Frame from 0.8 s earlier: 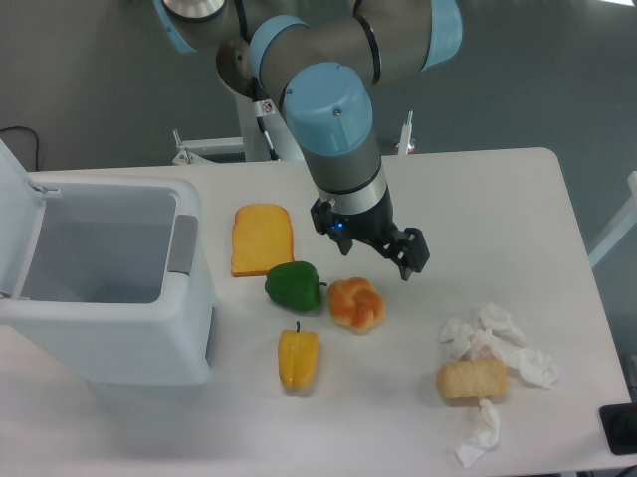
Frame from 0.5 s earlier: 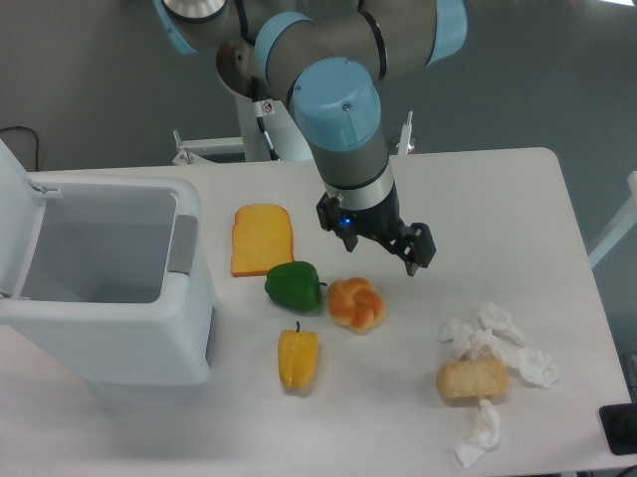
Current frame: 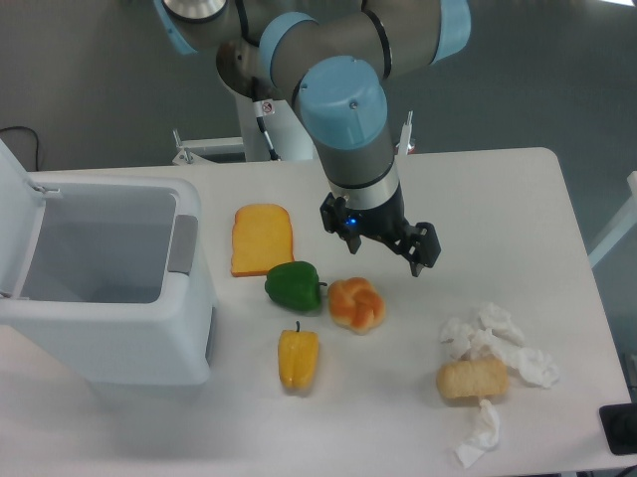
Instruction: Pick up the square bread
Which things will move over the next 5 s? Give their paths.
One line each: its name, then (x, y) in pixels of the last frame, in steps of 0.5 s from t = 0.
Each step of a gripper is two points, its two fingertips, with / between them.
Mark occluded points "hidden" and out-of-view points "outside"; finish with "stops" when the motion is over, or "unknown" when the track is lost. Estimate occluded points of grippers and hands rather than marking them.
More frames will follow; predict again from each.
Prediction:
gripper: (415, 270)/(358, 249) (433, 277)/(374, 258) (485, 303)/(423, 286) (524, 361)/(460, 345) (522, 387)/(462, 360) (517, 390)/(469, 352) (508, 384)/(462, 346) (492, 399)/(455, 355) (488, 399)/(452, 355) stops

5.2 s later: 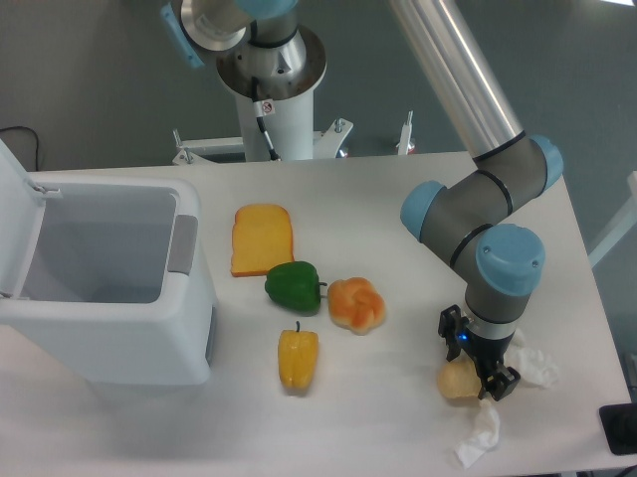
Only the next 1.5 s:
square bread loaf: (473, 379) (469, 387) (468, 383) (461, 369)
gripper: (483, 394)/(453, 357) (466, 385)/(457, 375) (461, 378)/(461, 378) (456, 366)/(456, 366)

